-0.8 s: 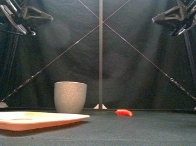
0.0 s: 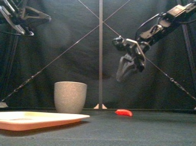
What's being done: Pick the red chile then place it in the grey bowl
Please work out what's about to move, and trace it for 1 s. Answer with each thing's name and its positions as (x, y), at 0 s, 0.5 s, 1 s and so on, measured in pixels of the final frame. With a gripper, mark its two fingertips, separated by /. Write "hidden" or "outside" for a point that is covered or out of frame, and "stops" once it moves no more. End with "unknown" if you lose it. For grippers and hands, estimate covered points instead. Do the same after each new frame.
right gripper: (119, 81)/(118, 80) (124, 100)/(116, 98) (128, 104)/(120, 104)

